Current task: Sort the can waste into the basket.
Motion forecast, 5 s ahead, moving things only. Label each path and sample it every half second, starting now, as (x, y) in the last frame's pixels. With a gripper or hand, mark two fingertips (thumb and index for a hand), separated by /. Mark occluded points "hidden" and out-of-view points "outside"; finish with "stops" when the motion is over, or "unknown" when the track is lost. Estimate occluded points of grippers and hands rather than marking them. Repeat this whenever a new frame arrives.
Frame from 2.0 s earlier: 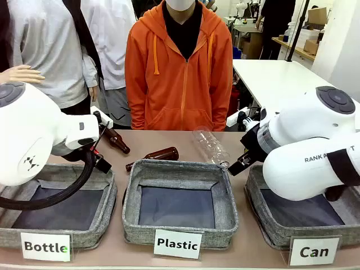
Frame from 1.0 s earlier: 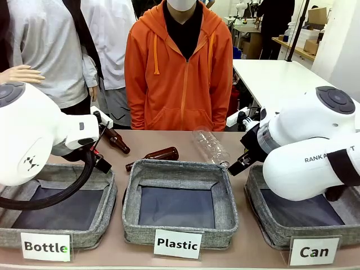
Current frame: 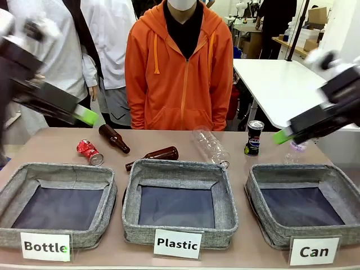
brown glass bottle: (154, 158) (154, 158) (154, 158) (154, 158) (154, 158) (154, 157) (140, 137) (90, 157) (65, 193) (63, 205) (60, 216)
hand on the left: outside outside outside (159, 115)/(161, 121) (168, 145)/(173, 155) (169, 146)/(173, 157) (159, 126)/(163, 138) (115, 146)/(115, 163) (99, 171)/(95, 191) (121, 149)/(118, 162) (143, 127)/(140, 134)
robot's left gripper: (92, 118)/(75, 117) outside outside outside outside outside outside outside outside outside outside
robot's right gripper: (294, 142)/(276, 140) outside outside outside outside (293, 124)/(273, 141) (294, 124)/(274, 140) (286, 131)/(267, 143) (280, 129)/(261, 137) (273, 134)/(254, 138) (271, 138)/(250, 141)

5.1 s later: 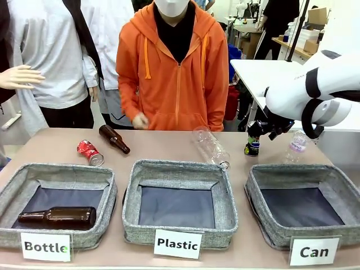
black Pepsi can: (254, 138) (254, 138) (254, 138) (254, 138) (253, 139) (250, 131) (301, 140) (353, 153) (343, 163) (317, 195) (309, 211)
small water bottle with blue cap: (299, 145) (299, 145) (299, 145) (299, 145) (299, 145) (299, 145) (299, 145) (299, 145) (289, 142) (264, 135) (225, 138)
hand on the right: outside outside outside outside outside outside outside (254, 124)/(262, 123) (272, 137)/(292, 132) (251, 136)/(271, 137) (213, 138)/(232, 148)
robot's right gripper: (270, 139)/(249, 141) (267, 138)/(246, 139) (266, 136)/(245, 136) (257, 138)/(246, 139) (252, 139)/(251, 139) (254, 134)/(245, 135) (297, 131)/(296, 137) (359, 155)/outside (345, 147)/outside (343, 147)/outside (330, 144)/(352, 168)

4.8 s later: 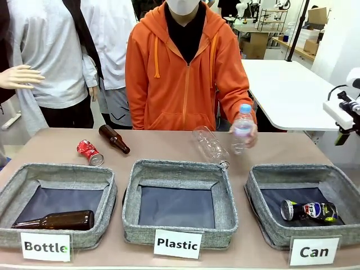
brown glass bottle: (114, 139) (114, 139) (114, 139) (114, 139) (114, 139) (114, 139) (114, 139) (114, 139) (114, 139) (104, 128) (80, 133)
small water bottle with blue cap: (242, 130) (205, 153) (190, 187) (185, 200) stops
hand on the left: outside outside outside outside outside outside (147, 121)/(146, 127) (129, 126)/(125, 131) (123, 137)/(114, 145) (115, 128)/(104, 137) (92, 130)/(87, 145)
hand on the right: (231, 132)/(249, 140) (194, 146)/(212, 160) (189, 156)/(200, 171) (220, 141)/(228, 147) outside outside outside outside outside outside outside
robot's left gripper: outside outside outside outside outside outside (23, 112)/(8, 131) (55, 110)/(34, 122) outside outside outside
robot's right gripper: (340, 145)/outside (323, 134)/(348, 151) (337, 120)/outside (334, 118)/outside stops

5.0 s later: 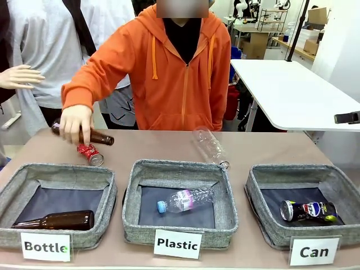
brown glass bottle: (80, 133) (73, 172) (69, 196) (66, 199) (64, 203) stops
large clear plastic bottle: (211, 147) (211, 147) (211, 147) (211, 147) (211, 147) (211, 147) (211, 147) (211, 147) (210, 147) (215, 133) (188, 160)
hand on the left: (92, 130)/(87, 145) (87, 170)/(83, 184) (99, 157)/(95, 168) outside outside outside outside outside outside outside outside
hand on the right: outside outside outside outside outside outside (198, 130)/(202, 136) (200, 124)/(207, 131) (195, 135)/(213, 142) (198, 126)/(222, 128) (190, 144)/(204, 153)
robot's left gripper: outside outside outside outside (69, 105)/(42, 117) (92, 133)/(66, 135) (101, 140)/(77, 141) (103, 142)/(81, 138) (83, 146)/(80, 131) (69, 153)/(89, 139) (69, 141)/(97, 135)

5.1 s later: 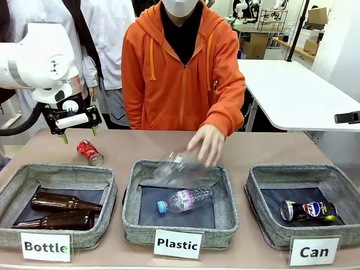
crushed red can: (90, 152) (90, 152) (90, 152) (90, 152) (91, 152) (89, 148) (80, 142) (70, 143) (80, 144) (173, 150) (265, 155)
small water bottle with blue cap: (186, 200) (182, 194) (179, 191) stops
large clear plastic bottle: (181, 168) (180, 206) (175, 214) stops
hand on the right: (188, 149)/(199, 160) (177, 174)/(174, 185) (218, 127)/(220, 132) outside outside outside outside outside outside outside outside
robot's left gripper: (69, 142)/(96, 135) (68, 148)/(94, 138) (79, 160)/(100, 148) (84, 160)/(105, 148) (93, 158)/(96, 156) (88, 157)/(95, 153) (68, 139)/(76, 134) (61, 157)/(70, 151) (62, 156)/(70, 150) (147, 129)/(149, 126) (287, 152)/(282, 149)
robot's right gripper: (336, 119)/outside (336, 119)/outside (336, 119)/outside (336, 119)/outside (336, 119)/outside (336, 119)/outside (336, 119)/outside (336, 119)/outside (336, 119)/outside outside outside

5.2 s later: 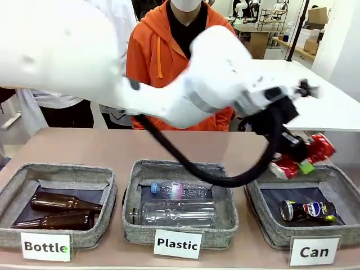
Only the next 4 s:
crushed red can: (302, 157) (321, 161) (319, 162) (309, 173) (282, 199) (286, 202) stops
black Pepsi can: (308, 211) (308, 211) (308, 211) (309, 212) (313, 217) stops
robot's left gripper: (313, 170)/(306, 166) (328, 175)/(321, 170) (327, 175)/(320, 169) (325, 179)/(312, 168) (325, 174)/(305, 157) (271, 152)/(253, 144) (183, 105)/(168, 116) (88, 97)/(86, 121) (38, 121)/(50, 144)
robot's right gripper: outside outside outside outside outside outside (301, 103)/(300, 84) (243, 115)/(246, 90) (280, 126)/(282, 102)

